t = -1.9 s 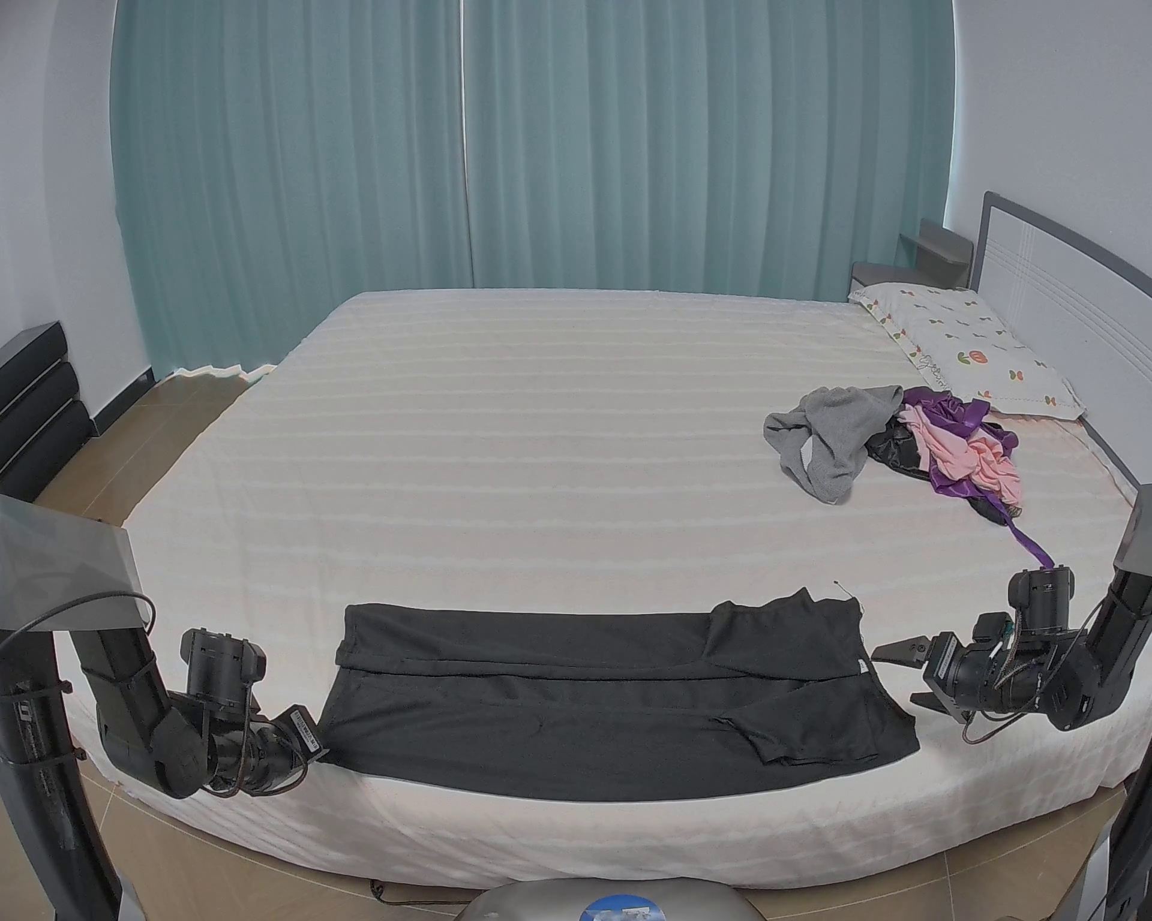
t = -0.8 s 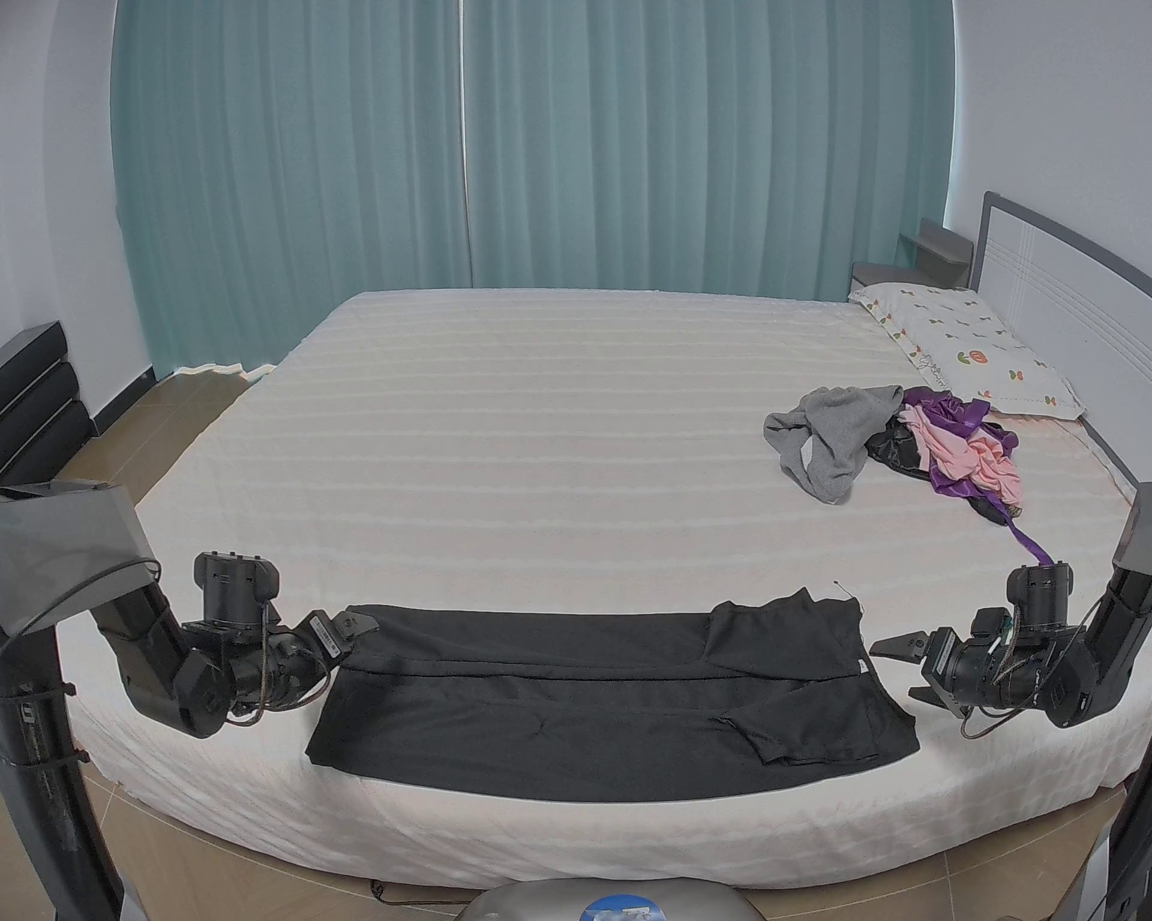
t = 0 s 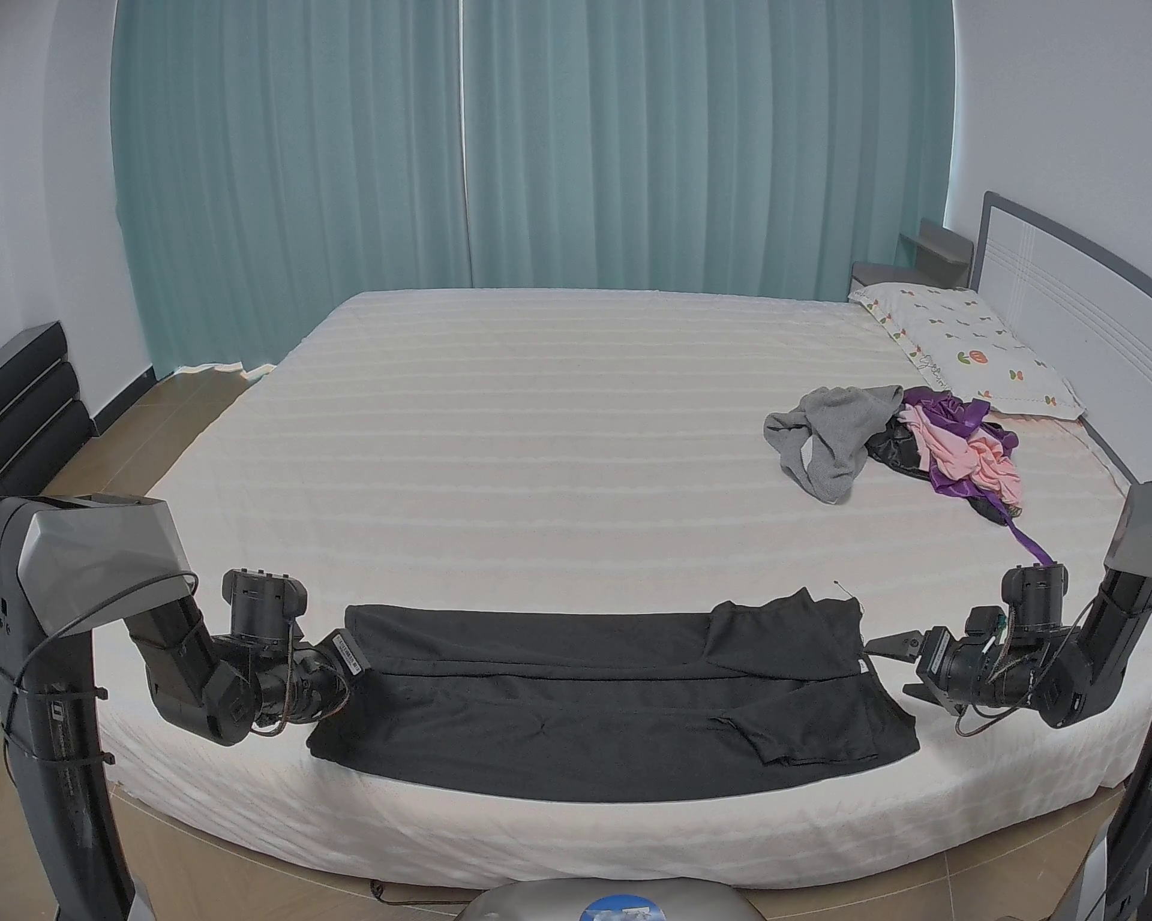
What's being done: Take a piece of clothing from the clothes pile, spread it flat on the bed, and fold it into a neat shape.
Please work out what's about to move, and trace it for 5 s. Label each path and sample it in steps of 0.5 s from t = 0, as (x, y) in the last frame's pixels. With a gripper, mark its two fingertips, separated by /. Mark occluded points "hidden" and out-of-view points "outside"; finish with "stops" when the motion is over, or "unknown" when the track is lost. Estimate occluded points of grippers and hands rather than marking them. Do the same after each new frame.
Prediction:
robot's left gripper: (358, 672)/(365, 667) (346, 673)/(349, 670) (347, 673)/(350, 671) (348, 675)/(351, 673) (348, 676)/(351, 673) (338, 671)/(341, 668) (330, 662)/(334, 659) (342, 668)/(345, 665) (345, 673)/(349, 670) (318, 692)/(371, 650) (317, 671)/(364, 622)
robot's right gripper: (868, 651)/(906, 691) (858, 657)/(899, 691) (844, 652)/(881, 681) (833, 674)/(873, 693) (857, 684)/(859, 685) (876, 674)/(878, 675) (895, 658)/(897, 659) (881, 660)/(883, 662) (870, 674)/(872, 676) (851, 659)/(888, 683) (862, 628)/(895, 660)

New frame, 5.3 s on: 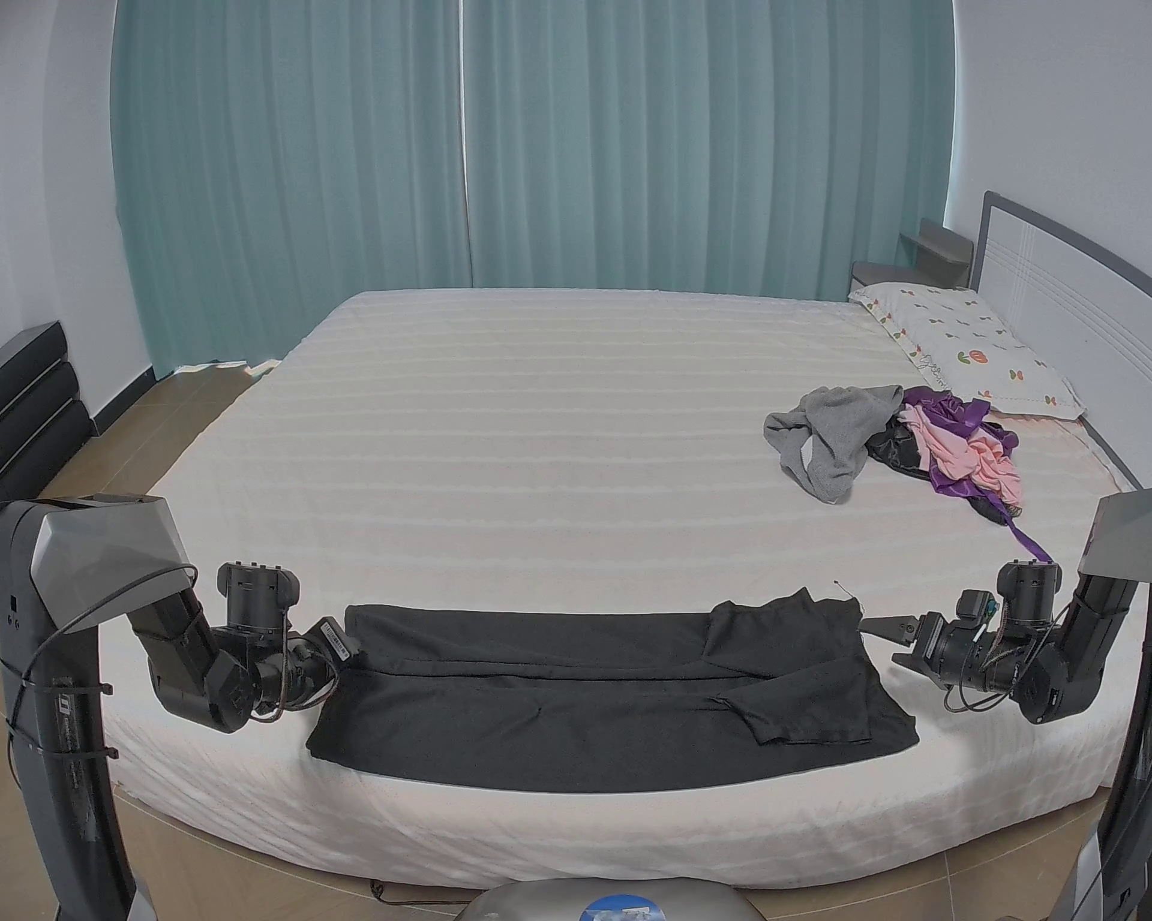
black short-sleeved garment: (616, 696) (616, 696) (616, 696) (616, 696) (616, 719) (616, 736) stops
robot's left gripper: (336, 665)/(357, 647) (331, 664)/(334, 662) (315, 674)/(348, 647) (298, 665)/(352, 619) (297, 662)/(350, 615) (323, 646)/(372, 596) (334, 647)/(384, 603) (346, 639)/(353, 634) stops
robot's right gripper: (863, 628)/(895, 660) (863, 630)/(895, 662) (862, 632)/(895, 663) (863, 632)/(896, 664) (864, 632)/(897, 664) (864, 633)/(897, 665) (863, 636)/(895, 667) (860, 630)/(894, 662) (852, 625)/(887, 657) (849, 632)/(873, 651) (865, 635)/(868, 638)

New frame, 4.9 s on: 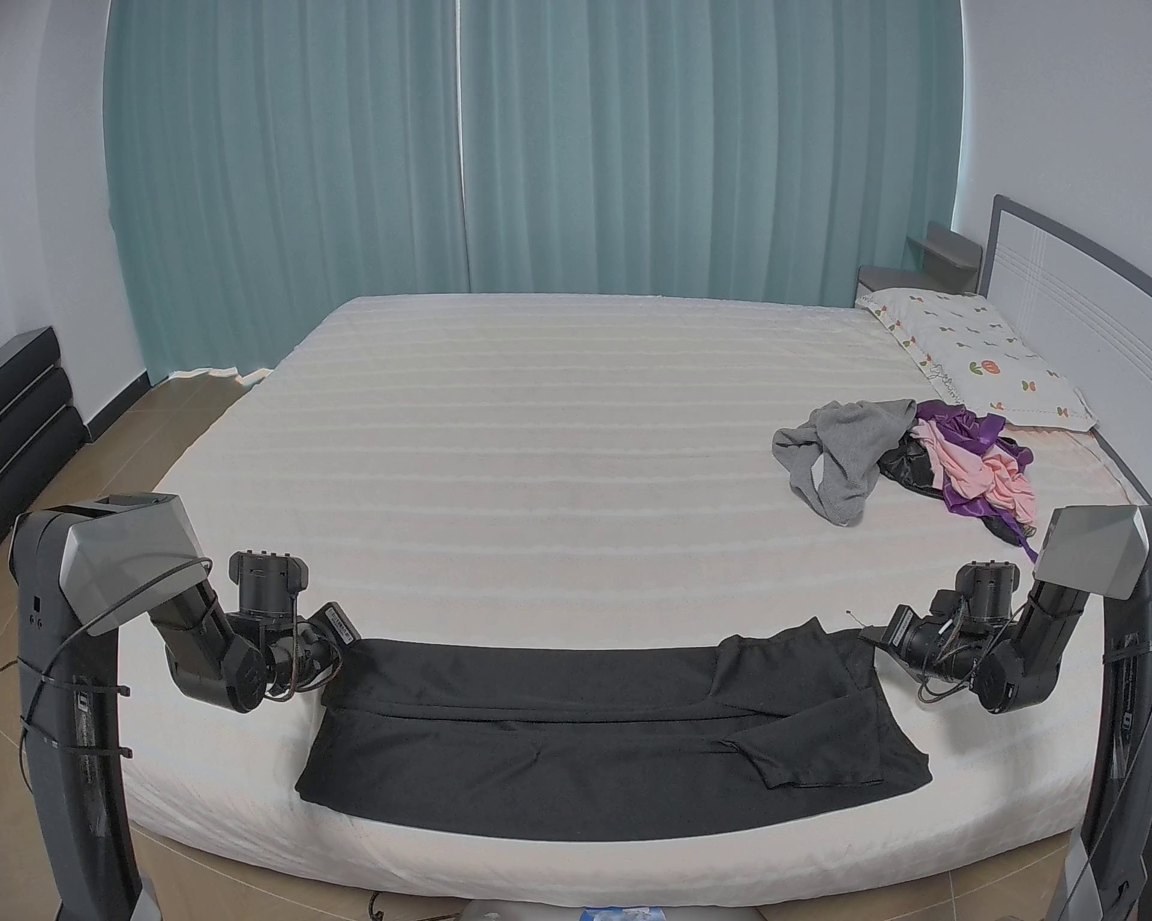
black short-sleeved garment: (616, 736) (616, 736) (616, 736) (616, 719) (614, 682) stops
robot's left gripper: (342, 641)/(345, 639) (342, 643)/(345, 640) (312, 663)/(361, 617) (312, 665)/(359, 615) (328, 647)/(380, 606) (337, 655)/(391, 623) (344, 658)/(400, 632) (371, 652)/(376, 650) (356, 638)/(360, 636) (349, 624)/(353, 621) (356, 635)/(360, 633)
robot's right gripper: (864, 636)/(867, 639) (864, 634)/(870, 640) (857, 614)/(890, 656) stops

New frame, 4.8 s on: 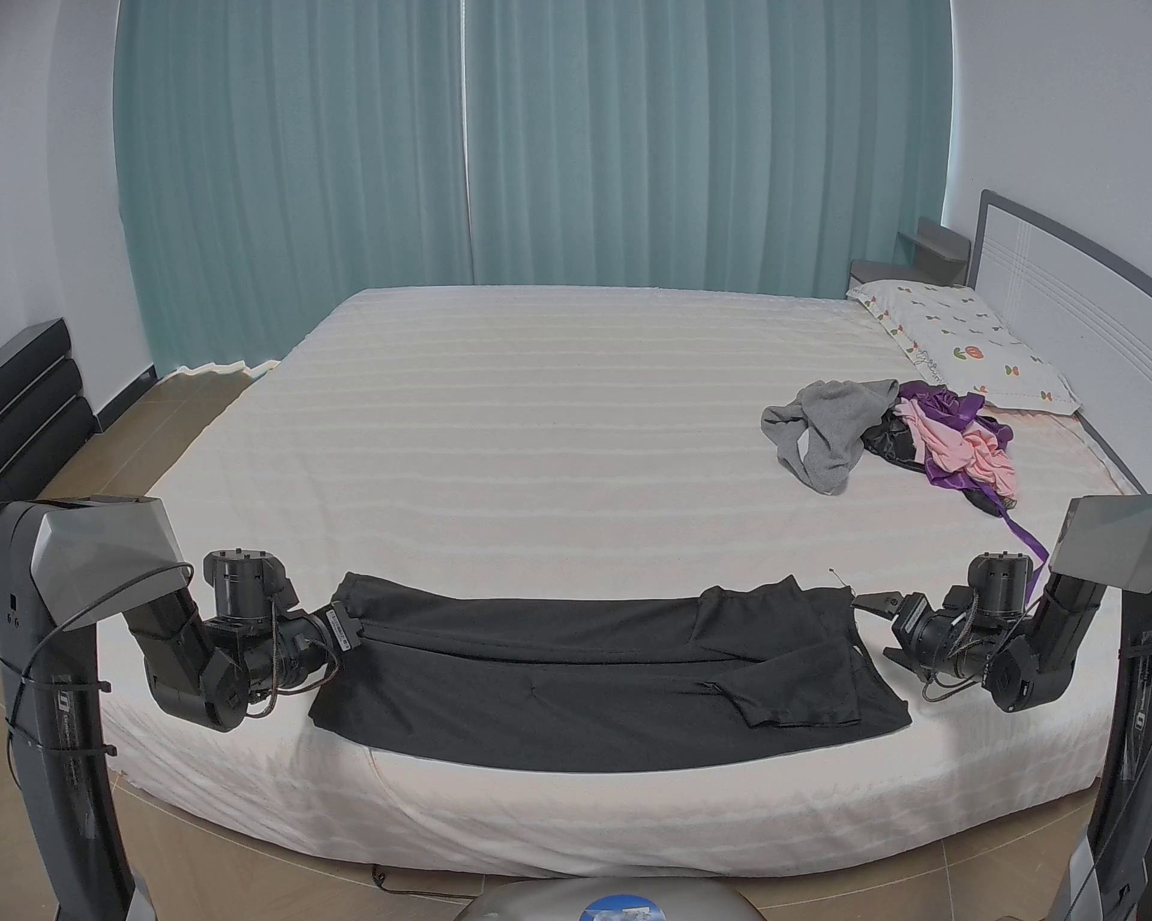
black short-sleeved garment: (608, 675) (608, 678) (608, 678) (608, 678) (609, 678) (609, 677) (610, 676) (610, 671) (616, 653) (596, 655) (560, 658)
robot's left gripper: (352, 628)/(356, 626) (343, 649)/(379, 633) (342, 648)/(400, 621) (342, 642)/(399, 613) (348, 642)/(404, 617) (372, 640)/(377, 638) (360, 622)/(364, 620) (362, 620)/(367, 618) (375, 609)/(379, 607) (393, 598)/(398, 596) (432, 592)/(438, 590)

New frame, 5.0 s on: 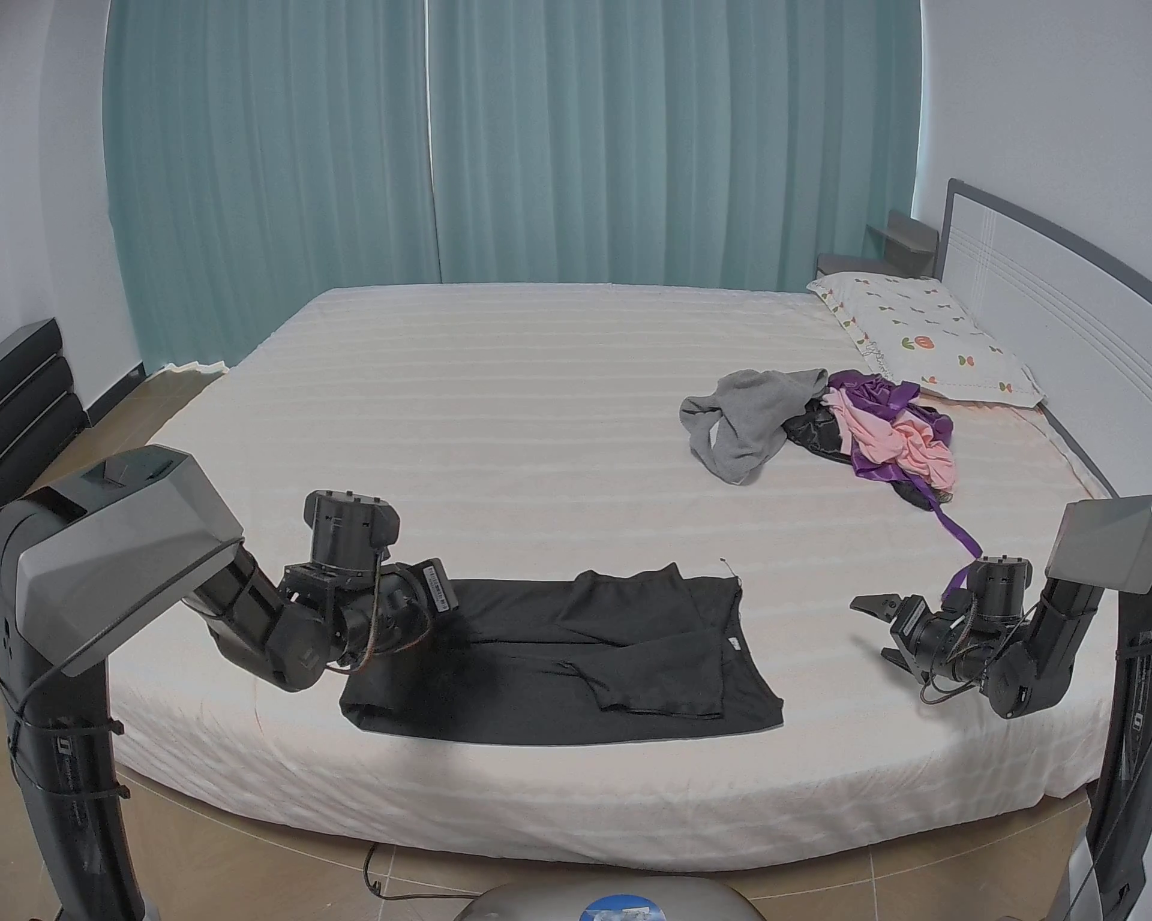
black short-sleeved garment: (560, 658) (515, 657) (490, 663) (470, 667) (470, 667) (470, 668) (470, 669) (470, 669) (484, 667) (563, 669) (613, 673)
robot's left gripper: (432, 592)/(438, 590) (488, 580)/(494, 578) (520, 586)/(527, 583) (498, 607)/(578, 573) (486, 564)/(557, 509) (467, 591)/(544, 544) (424, 601)/(500, 553) (375, 639)/(444, 579) (377, 654)/(429, 584) (369, 689)/(415, 621) (357, 692)/(400, 624)
robot's right gripper: (855, 607)/(885, 654) (855, 608)/(885, 655) (855, 609)/(885, 655) (854, 609)/(885, 656) (855, 609)/(885, 656) (855, 609)/(885, 656) (854, 609)/(885, 656) (855, 609)/(885, 656) (849, 604)/(883, 648) (814, 629)/(860, 662) (732, 674)/(799, 690)

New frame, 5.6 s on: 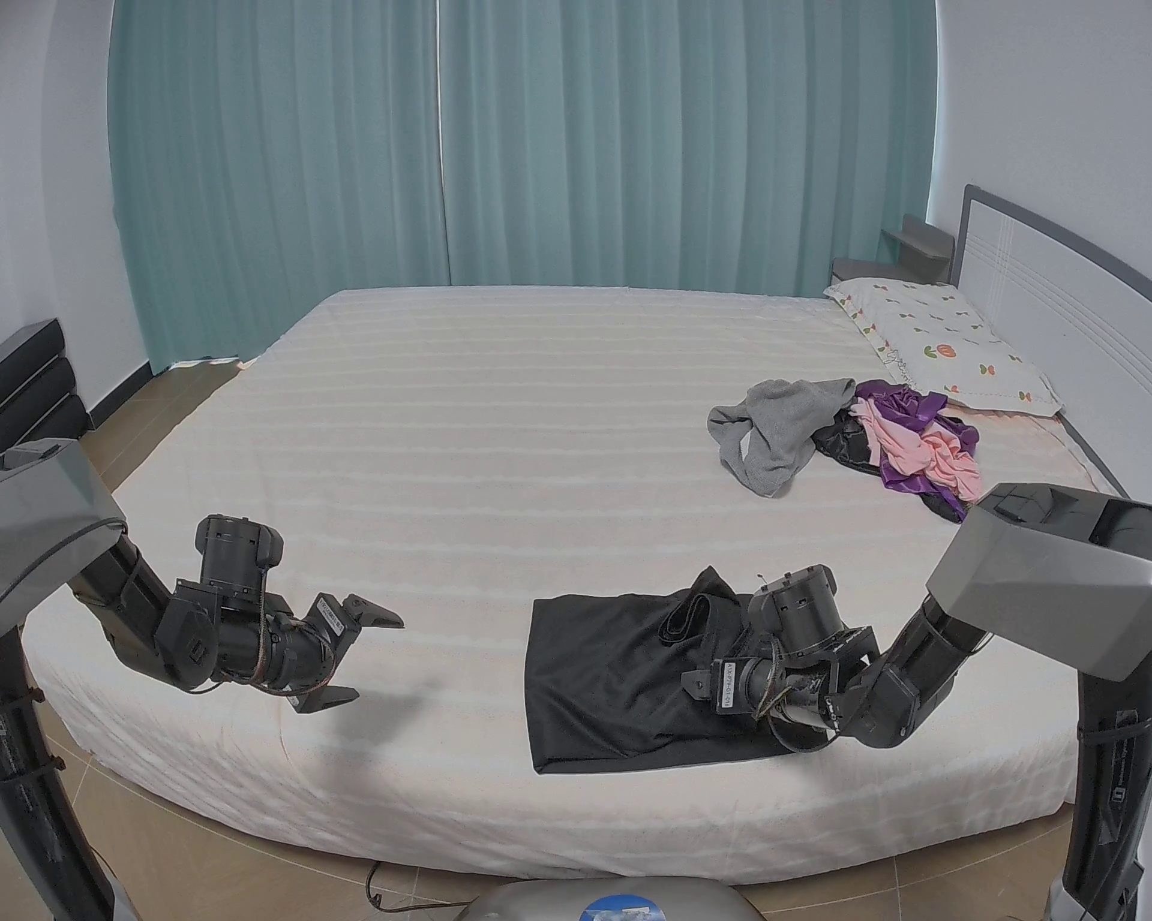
robot's right gripper: (691, 680)/(771, 679) (723, 689)/(804, 684) (805, 703)/(881, 702) (803, 680)/(876, 681) (738, 697)/(808, 693) (792, 710)/(797, 709) (793, 707)/(844, 704) (752, 654)/(824, 657) (639, 644)/(716, 662) (620, 639)/(695, 658) (709, 584)/(774, 610)

